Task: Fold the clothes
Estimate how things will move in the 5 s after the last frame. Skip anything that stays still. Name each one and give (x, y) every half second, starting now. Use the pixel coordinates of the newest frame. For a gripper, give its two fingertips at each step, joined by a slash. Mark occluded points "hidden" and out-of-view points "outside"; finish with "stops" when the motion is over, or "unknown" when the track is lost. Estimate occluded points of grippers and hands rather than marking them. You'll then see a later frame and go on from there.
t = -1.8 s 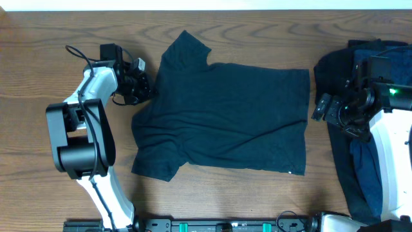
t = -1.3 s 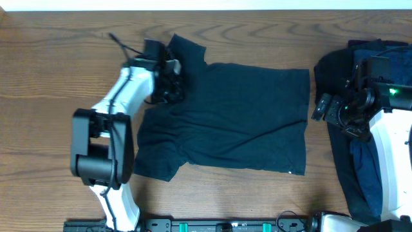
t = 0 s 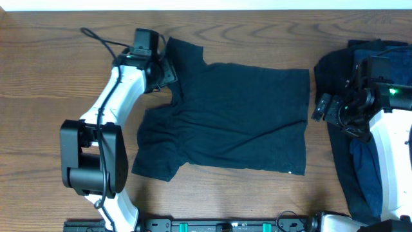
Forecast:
robot's left gripper: (157, 78)/(174, 71) (166, 84)/(179, 74) (170, 82)/(176, 76) (170, 73)/(174, 70) (189, 73)/(194, 73) (189, 78)/(194, 77) (166, 77)/(173, 73) (171, 85)/(181, 78) (172, 85)/(180, 79) (176, 77)/(177, 76) (162, 74)/(164, 73)

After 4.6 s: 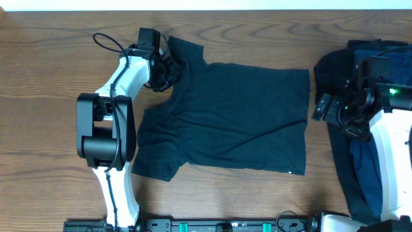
dark teal T-shirt: (225, 115) (223, 115) (218, 113) (218, 113) (218, 113) (218, 113) (217, 113) (212, 113) stops
robot's left gripper: (175, 77)/(177, 76) (159, 72)/(161, 71) (145, 60)/(146, 60) (123, 70)/(138, 65) (132, 97)/(133, 97) (136, 107)/(137, 107) (137, 111)/(137, 111) (127, 122)/(128, 122) (121, 127)/(127, 123) (120, 127)/(122, 126) (146, 162)/(147, 161)

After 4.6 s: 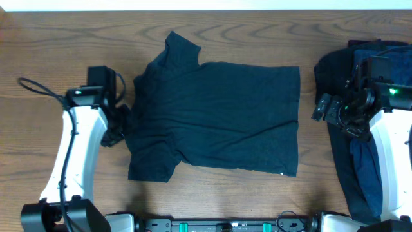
robot's left gripper: (127, 133)/(129, 132) (147, 165)/(148, 164) (150, 173)/(153, 170) (157, 189)/(159, 186) (148, 149)/(151, 147) (144, 57)/(144, 56) (155, 60)/(156, 60) (137, 64)/(138, 64) (132, 66)/(133, 65) (129, 74)/(130, 74) (137, 74)/(137, 73)

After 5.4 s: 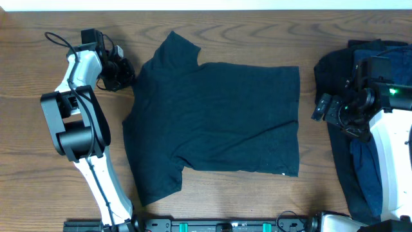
dark teal T-shirt: (208, 117) (199, 113) (199, 113) (199, 113) (199, 113) (199, 113) (199, 113) (199, 113) (199, 114) (202, 114) (205, 115)
robot's left gripper: (132, 79)/(133, 78) (123, 71)/(123, 71) (111, 64)/(121, 59) (130, 111)/(138, 107) (121, 167)/(138, 158) (117, 161)/(140, 146) (120, 153)/(142, 138) (122, 151)/(144, 137) stops
robot's right gripper: (316, 114)/(349, 130) (316, 114)/(349, 130) (316, 114)/(349, 130) (322, 117)/(358, 129) (324, 113)/(361, 124) (297, 122)/(310, 126) (276, 153)/(293, 159) (271, 164)/(290, 169) (267, 167)/(287, 172) (270, 167)/(285, 171) (278, 168)/(284, 170)

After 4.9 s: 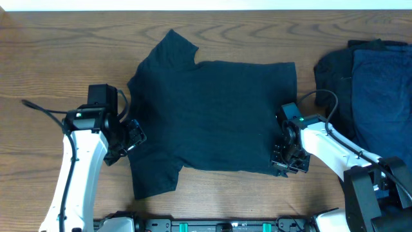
robot's left gripper: (123, 151)/(144, 137) (128, 173)/(149, 161) (140, 177)/(157, 164) (142, 177)/(154, 166) (139, 186)/(155, 172) (139, 186)/(155, 173) (142, 183)/(152, 175) (140, 182)/(156, 170) (146, 176)/(150, 173) (147, 176)/(149, 174) (145, 178)/(145, 178)
robot's right gripper: (280, 168)/(284, 170) (275, 167)/(284, 170) (274, 166)/(284, 170) (273, 166)/(284, 170) (269, 165)/(285, 170) (272, 173)/(295, 179) (272, 170)/(291, 175) (270, 168)/(291, 174) (272, 168)/(291, 173) (279, 169)/(286, 171) (287, 165)/(287, 165)

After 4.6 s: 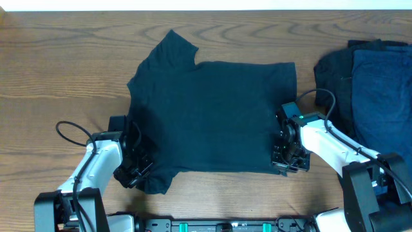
dark teal T-shirt: (205, 115) (204, 116) (204, 110) (205, 102) (205, 100) stops
robot's left gripper: (148, 175)/(148, 175) (143, 176)/(144, 175) (140, 162)/(141, 161) (135, 130)/(136, 129) (146, 116)/(147, 116) (143, 107)/(144, 107) (145, 109)/(146, 108) (146, 103)/(146, 103) (141, 113)/(152, 107) (136, 121)/(153, 113) (135, 128)/(153, 119)
robot's right gripper: (282, 170)/(283, 170) (287, 163)/(287, 163) (287, 149)/(287, 149) (283, 137)/(284, 137) (286, 127)/(287, 128) (284, 120)/(286, 121) (286, 117)/(287, 117) (286, 118)/(288, 118) (285, 123)/(293, 125) (287, 134)/(299, 138) (284, 132)/(297, 137)

